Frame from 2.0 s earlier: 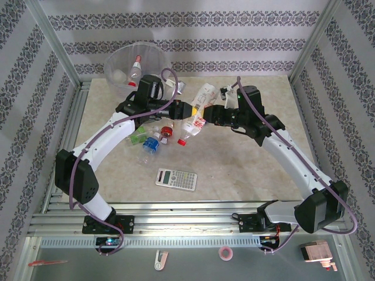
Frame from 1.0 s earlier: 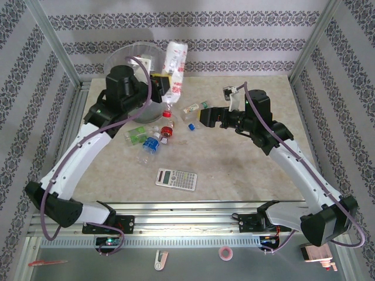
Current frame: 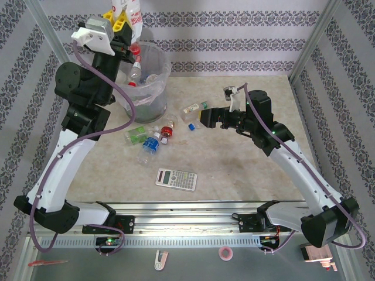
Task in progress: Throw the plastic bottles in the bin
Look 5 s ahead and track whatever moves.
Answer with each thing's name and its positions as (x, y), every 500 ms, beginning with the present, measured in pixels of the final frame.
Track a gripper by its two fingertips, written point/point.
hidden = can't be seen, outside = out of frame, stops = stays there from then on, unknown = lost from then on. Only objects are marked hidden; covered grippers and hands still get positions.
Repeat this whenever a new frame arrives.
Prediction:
bottle with white and red label: (129, 8) (132, 6) (135, 39) (138, 66) stops
bottle with blue cap: (203, 119) (203, 119) (203, 119) (203, 119) (203, 119) (203, 119) (203, 119) (203, 119) (204, 120) (207, 122) (211, 124)
robot's left gripper: (117, 13)/(122, 14) outside/(121, 0) (122, 26)/(134, 26) (122, 39)/(146, 39) (109, 31)/(135, 36) (108, 43)/(134, 49) (110, 49)/(135, 56) (111, 50)/(136, 57) (115, 51)/(140, 59) (133, 55)/(156, 65) (152, 62)/(173, 72)
robot's right gripper: (199, 114)/(214, 112) (198, 112)/(213, 110) (198, 111)/(212, 110) (200, 114)/(214, 115) (208, 116)/(223, 124) (206, 113)/(220, 124) (204, 114)/(217, 126) (202, 112)/(214, 123) (203, 114)/(213, 124) (206, 118)/(212, 123) (211, 123)/(216, 127)

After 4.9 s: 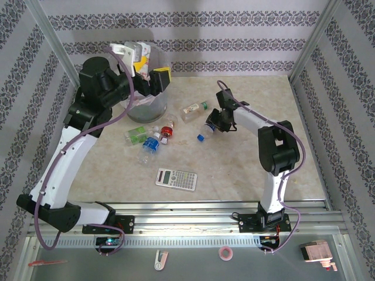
bottle with blue cap: (210, 126) (213, 117) (215, 108) (214, 100) (210, 96) (207, 96) (205, 96) (197, 93) (163, 74) (119, 51) (104, 37)
robot's left gripper: (147, 59)/(169, 70) (168, 73)/(187, 83) (187, 85)/(203, 94) (197, 95)/(210, 102) (199, 101)/(212, 106) (203, 105)/(212, 109) (205, 106)/(211, 109) (197, 102)/(204, 105) (168, 81)/(176, 83) (118, 58)/(130, 59) (101, 45)/(116, 47)
robot's right gripper: (210, 123)/(216, 127) (214, 118)/(219, 121) (218, 108)/(223, 110) (216, 101)/(220, 103) (212, 97)/(216, 98) (209, 98)/(212, 98) (206, 98)/(214, 99) (203, 97)/(217, 96) stops

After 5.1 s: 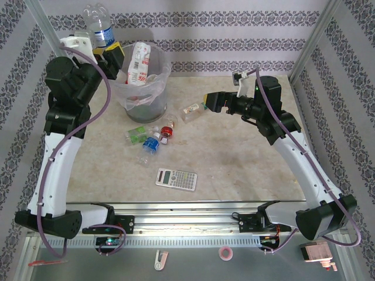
bottle with white and red label: (139, 67) (139, 67) (138, 70) (138, 73) stops
bottle with blue cap: (103, 35) (118, 63) hidden hidden hidden hidden hidden hidden hidden hidden (123, 80)
clear bottle with green neck: (194, 111) (194, 111) (194, 111) (194, 111) (194, 111) (194, 111) (194, 112) (196, 114) (204, 120) (207, 91) (212, 69)
robot's left gripper: (102, 43)/(117, 45) (112, 56)/(133, 55) (101, 45)/(125, 44) (112, 43)/(137, 49) (124, 52)/(148, 62) (130, 56)/(154, 69) (132, 60)/(156, 73) (134, 64)/(158, 76) (154, 76)/(175, 89) (165, 85)/(184, 95) (181, 93)/(197, 100)
robot's right gripper: (205, 97)/(219, 97) (204, 97)/(218, 98) (204, 104)/(218, 106) (206, 106)/(221, 116) (203, 103)/(215, 116) (195, 103)/(207, 116) (191, 102)/(204, 115) (191, 110)/(204, 120) (199, 118)/(207, 123) (201, 91)/(209, 97) (204, 67)/(211, 73)

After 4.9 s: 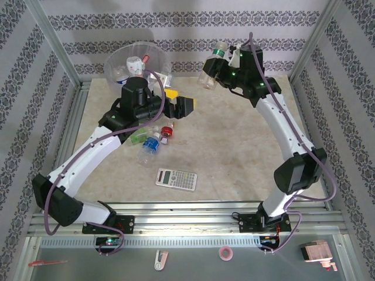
bottle with white and red label: (137, 74) (137, 74) (137, 74) (137, 74) (137, 74) (137, 74) (137, 74) (137, 74) (135, 75) (131, 76) (129, 76)
clear bottle with green neck: (212, 68) (211, 72) (206, 76) (198, 75) (172, 65) (124, 38) (118, 31) (139, 41) (149, 70) (147, 75) (146, 77)
robot's left gripper: (178, 94)/(195, 101) (191, 90)/(205, 96) (197, 88)/(209, 92) (199, 90)/(207, 92) (178, 83)/(187, 85) (115, 50)/(130, 52) (112, 43)/(128, 47) (135, 50)/(150, 53) (113, 44)/(139, 42) (107, 53)/(133, 55) (145, 110)/(165, 116)
robot's right gripper: (204, 67)/(211, 73) (203, 71)/(209, 78) (196, 77)/(202, 82) (194, 78)/(200, 84) (198, 73)/(208, 79) (209, 78)/(220, 85) (212, 80)/(223, 88) (215, 81)/(226, 89) (214, 95)/(226, 103) (211, 103)/(224, 113) (211, 106)/(224, 116)

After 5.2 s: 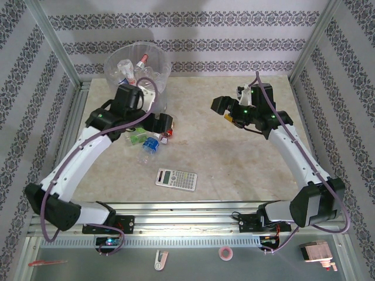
small bottle with red label: (168, 128) (168, 128) (168, 128) (168, 128) (168, 129) (171, 128) (181, 109) (167, 54) (140, 18) (140, 47) (138, 59)
robot's left gripper: (150, 115)/(170, 122) (159, 121)/(178, 125) (162, 118)/(181, 122) (163, 118)/(180, 122) (164, 123)/(177, 126) (166, 124)/(179, 127) (179, 106)/(191, 110) (165, 39)/(180, 43) outside (128, 14)/(148, 15) (120, 32)/(143, 31)
robot's right gripper: (211, 107)/(224, 116) (213, 106)/(226, 116) (217, 110)/(230, 119) (221, 115)/(234, 123) (224, 114)/(237, 123) (225, 114)/(237, 123) (224, 113)/(237, 122) (223, 109)/(235, 119) stops

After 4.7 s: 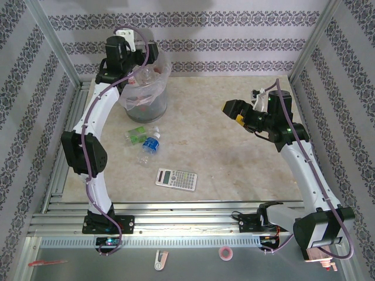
blue-label bottle with white cap: (149, 148) (149, 148) (149, 148) (149, 148) (149, 148) (149, 148) (152, 147) (151, 101) (118, 42) (95, 15) (115, 34)
robot's left gripper: (132, 46)/(153, 46) (98, 19)/(126, 19) (125, 98)/(145, 100) (138, 146)/(156, 145) (136, 153)/(154, 153) (139, 155)/(155, 156) (145, 154)/(155, 155) (154, 131)/(163, 133) (114, 56)/(125, 55) (91, 30)/(103, 30) (108, 26)/(118, 26)

